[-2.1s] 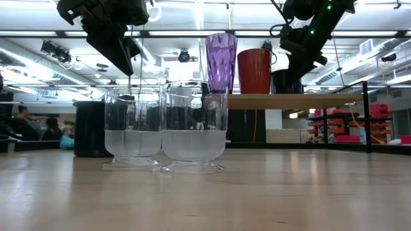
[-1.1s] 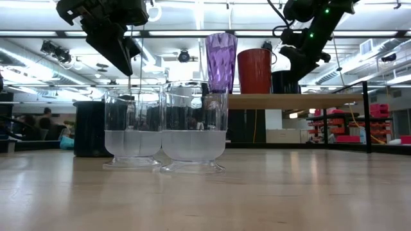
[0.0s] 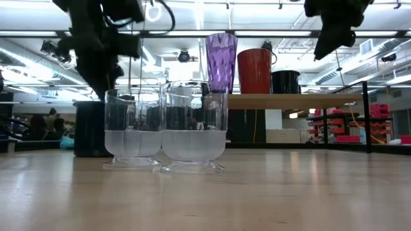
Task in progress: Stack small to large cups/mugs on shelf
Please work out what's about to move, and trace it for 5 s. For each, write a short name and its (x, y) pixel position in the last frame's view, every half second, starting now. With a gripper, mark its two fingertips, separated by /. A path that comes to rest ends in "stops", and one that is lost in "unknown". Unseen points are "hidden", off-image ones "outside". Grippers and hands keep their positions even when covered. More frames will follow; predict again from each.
large black enamel mug: (101, 129) (108, 129) (136, 129) (142, 129) (142, 129) (150, 129) (161, 129) (161, 129) (161, 129) (166, 129) (185, 129)
robot's left gripper: (111, 106)/(108, 105) (131, 129)/(129, 129) (166, 122)/(164, 122) (169, 108)/(168, 108) (152, 95)/(151, 95) (153, 129)/(153, 129) (184, 124)/(183, 123) (179, 92)/(178, 91) (166, 108)/(166, 108) (194, 112)/(194, 112) (216, 111)/(216, 111)
robot's right gripper: (315, 56)/(317, 60) (311, 47)/(312, 52) (306, 45)/(307, 50) (304, 44)/(305, 49) (299, 48)/(300, 52) (298, 50)/(299, 54) (295, 48)/(296, 52) (294, 48)/(295, 52) (290, 45)/(291, 49) (289, 44)/(290, 48) (279, 57)/(280, 61)

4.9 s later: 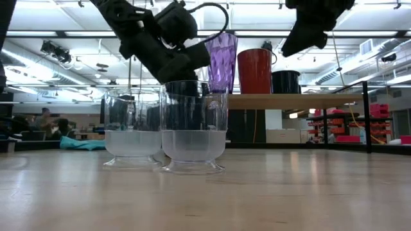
large black enamel mug: (184, 129) (189, 129) (189, 129) (189, 129) (189, 129) (189, 129) (211, 126) (261, 91) (281, 76) (302, 60) (301, 67)
robot's left gripper: (211, 115)/(211, 115) (204, 84)/(204, 84) (173, 93)/(172, 93) (168, 93)/(167, 92) (162, 96)/(162, 95) (161, 96)/(161, 96) (160, 89)/(159, 89) stops
robot's right gripper: (283, 52)/(284, 56) (261, 83)/(262, 86) (237, 111)/(239, 110) (225, 120)/(225, 118) (220, 130)/(219, 128) (224, 126)/(224, 126) (244, 119)/(243, 119) (290, 84)/(288, 86) (320, 69)/(319, 71) (326, 55)/(326, 55) (323, 60)/(323, 60)

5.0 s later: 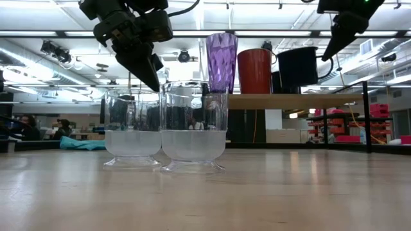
large black enamel mug: (301, 67) (298, 73) (298, 76) (297, 77) (296, 77) stops
robot's left gripper: (158, 90)/(157, 90) (158, 90)/(158, 90) (158, 90)/(158, 90) (157, 90)/(157, 90) (157, 91)/(156, 90) (157, 91)/(156, 91) (155, 92)/(154, 91) (155, 92)/(154, 92) (154, 86)/(154, 85) (154, 86)/(154, 85) (147, 73)/(145, 72)
robot's right gripper: (323, 60)/(323, 60) (319, 68)/(320, 68) (317, 77)/(318, 76) (317, 77)/(318, 75) (314, 73)/(317, 72) (310, 73)/(313, 72) (311, 70)/(314, 70) (313, 71)/(315, 71) (312, 67)/(315, 67) (311, 64)/(313, 64) (311, 55)/(313, 57)

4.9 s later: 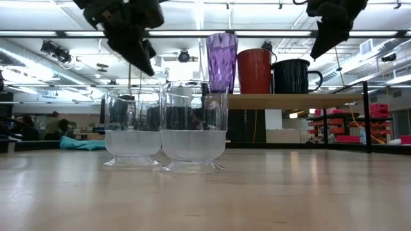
clear footed mug: (194, 127) (194, 127) (194, 127) (194, 127) (194, 127) (196, 127) (212, 122) (258, 100) (283, 56) (291, 20) (304, 35)
robot's left gripper: (151, 76)/(149, 74) (136, 69)/(134, 68) (132, 70)/(131, 69) (135, 71)/(133, 70) (125, 76)/(124, 75) (126, 76)/(125, 75) (126, 76)/(125, 74) (126, 76)/(125, 75) (126, 76)/(125, 74) (126, 76)/(125, 74) (130, 74)/(128, 73)
robot's right gripper: (311, 57)/(313, 59) (292, 42)/(292, 47) (265, 38)/(260, 47) (233, 16)/(222, 31) (215, 50)/(201, 62) (222, 100)/(208, 104) (229, 92)/(227, 93) (267, 79)/(267, 79) (285, 16)/(285, 16) outside (302, 22)/(302, 22)

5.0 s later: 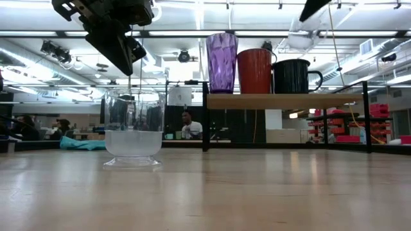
clear footed mug: (304, 35) (317, 55) (313, 73) (315, 76) (316, 79) (321, 80) stops
robot's left gripper: (130, 74)/(128, 73) (129, 74)/(128, 73) (129, 74)/(128, 73) (130, 74)/(128, 73) (129, 74)/(128, 73) (128, 74)/(127, 73) (128, 74)/(127, 73) (128, 74)/(127, 73) (127, 74)/(126, 74) (112, 71)/(108, 68) (106, 95)/(101, 93)
robot's right gripper: (302, 22)/(302, 22) (313, 45)/(314, 45) (312, 62)/(312, 62) (314, 74)/(314, 74) (316, 75)/(315, 75) (326, 67)/(328, 66) (335, 73)/(336, 71) (330, 75)/(331, 73) (325, 65)/(327, 62) (306, 28)/(308, 30) (281, 1)/(280, 7)

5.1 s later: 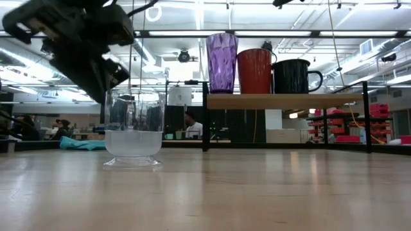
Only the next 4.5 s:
clear footed mug: (134, 129) (148, 129) (159, 128) (164, 128) (168, 127) (171, 127) (177, 125) (194, 122) (233, 76) (287, 48)
robot's left gripper: (106, 102)/(103, 100) (139, 111)/(138, 111) (171, 114)/(170, 113) (181, 106)/(180, 105) (160, 96)/(158, 95) (158, 94)/(157, 93) (148, 104)/(148, 103) (148, 104)/(147, 104) (139, 86)/(137, 86) (136, 84)/(135, 84)
robot's right gripper: outside/(276, 6) (254, 8)/(251, 14) (231, 28)/(227, 33) (216, 55)/(211, 60) (211, 59)/(202, 65) (196, 64)/(186, 70) (196, 88)/(186, 90) (196, 95)/(196, 95) (251, 50)/(251, 50) (287, 17)/(286, 17)

